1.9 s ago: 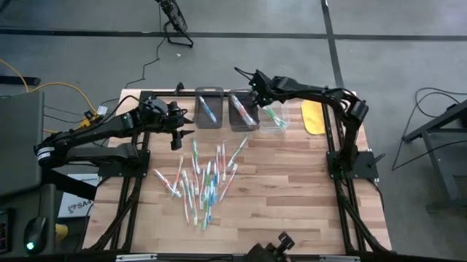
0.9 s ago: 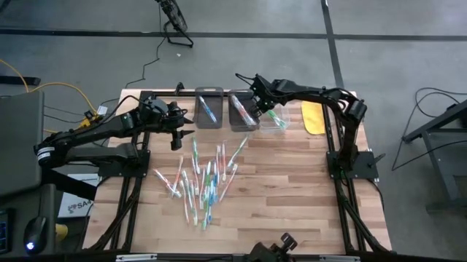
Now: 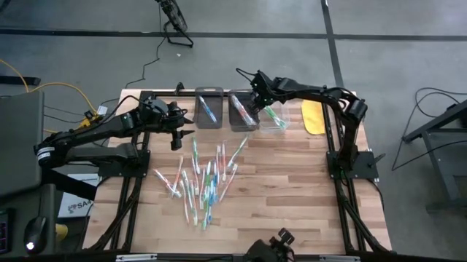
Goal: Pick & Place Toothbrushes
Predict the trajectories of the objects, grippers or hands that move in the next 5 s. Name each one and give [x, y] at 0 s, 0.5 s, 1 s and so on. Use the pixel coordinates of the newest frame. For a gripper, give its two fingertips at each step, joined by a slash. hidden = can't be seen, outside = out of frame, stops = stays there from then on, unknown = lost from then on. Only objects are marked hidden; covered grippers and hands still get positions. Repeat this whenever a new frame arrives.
green wrapped toothbrush: [238, 151] [238, 151] [238, 151] [238, 151] [238, 151] [238, 151] [238, 151] [238, 151] [237, 154] [247, 143] [259, 128]
robot's right gripper: [258, 102]/[262, 100] [257, 104]/[261, 101] [258, 102]/[258, 102] [265, 100]/[266, 100] [260, 103]/[264, 101] [255, 116]/[258, 111] [245, 149]/[242, 142] [242, 150]/[239, 144] [241, 154]/[241, 154] [257, 141]/[257, 141] [273, 109]/[274, 109]

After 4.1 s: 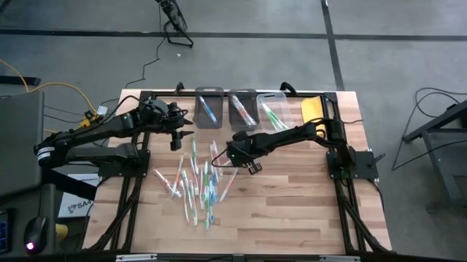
green wrapped toothbrush: [237, 155] [249, 140] [261, 125] [271, 113] stops
robot's right gripper: [243, 155]/[243, 154] [262, 132]/[262, 132] [274, 107]/[275, 107] [276, 113]/[276, 113] [276, 117]/[277, 117] [276, 118]/[277, 116] [272, 114]/[278, 110] [252, 137]/[253, 128] [240, 164]/[237, 156] [238, 173]/[234, 166] [238, 171]/[237, 169]

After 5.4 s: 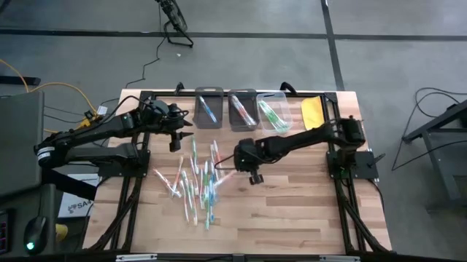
red wrapped toothbrush: [231, 175] [232, 121] [239, 104] [243, 101] [244, 104] [241, 105] stops
robot's right gripper: [243, 166]/[243, 166] [244, 127]/[244, 127] [252, 114]/[252, 114] [257, 113]/[257, 113] [258, 116]/[258, 115] [253, 116]/[253, 116] [253, 115]/[254, 115] [249, 119]/[254, 117] [236, 103]/[239, 100] [236, 104]/[241, 101] [238, 106]/[241, 103]

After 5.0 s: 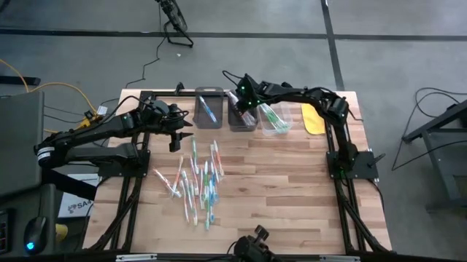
robot's left gripper: [192, 126]/[193, 134] [192, 126]/[193, 134] [192, 126]/[193, 134] [192, 126]/[192, 134] [192, 127]/[192, 134] [191, 127]/[192, 135] [180, 143]/[179, 150] [197, 155]/[195, 163] [170, 171]/[168, 179] [163, 178]/[161, 185] [163, 175]/[161, 182]
robot's right gripper: [238, 106]/[241, 103] [237, 103]/[238, 102] [240, 107]/[241, 107] [237, 111]/[242, 109] [242, 116]/[247, 111] [251, 139]/[252, 133] [254, 165]/[254, 158] [258, 162]/[258, 155] [257, 164]/[257, 157] [257, 169]/[257, 162] [256, 169]/[256, 162]

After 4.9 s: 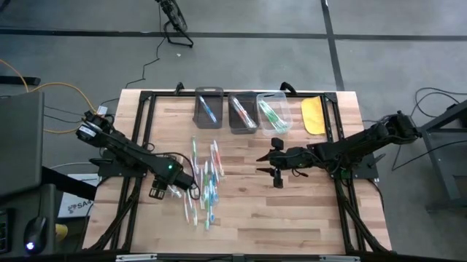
red wrapped toothbrush: [167, 183] [167, 183] [166, 182] [180, 179] [215, 164] [240, 151] [243, 152] [238, 148] [225, 125] [233, 105] [228, 99]
robot's left gripper: [163, 175]/[161, 182] [166, 177]/[164, 184] [164, 185]/[163, 186] [189, 179]/[189, 180] [224, 160]/[224, 160] [237, 150]/[237, 150] [239, 151]/[239, 151] [232, 142]/[232, 148] [202, 134]/[203, 141] [196, 139]/[197, 146] [192, 140]/[193, 147]
robot's right gripper: [256, 169]/[256, 162] [256, 169]/[256, 161] [256, 169]/[256, 161] [254, 169]/[254, 161] [242, 169]/[242, 161] [235, 156]/[236, 149] [231, 154]/[231, 151] [229, 151]/[229, 150] [230, 132]/[230, 131] [237, 115]/[238, 114] [234, 109]/[235, 108]

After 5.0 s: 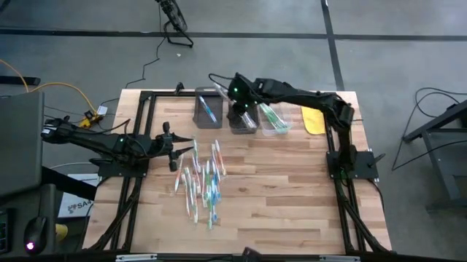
red wrapped toothbrush: [228, 99] [234, 101] [239, 104] [242, 107] [242, 109] stops
robot's right gripper: [234, 109]/[235, 108] [239, 107]/[239, 107] [245, 116]/[246, 115] [248, 118]/[249, 118] [247, 123]/[251, 120] [237, 106]/[242, 102] [236, 105]/[240, 101] [235, 110]/[239, 106] [235, 107]/[240, 103] [237, 108]/[237, 108] [237, 108]/[238, 108]

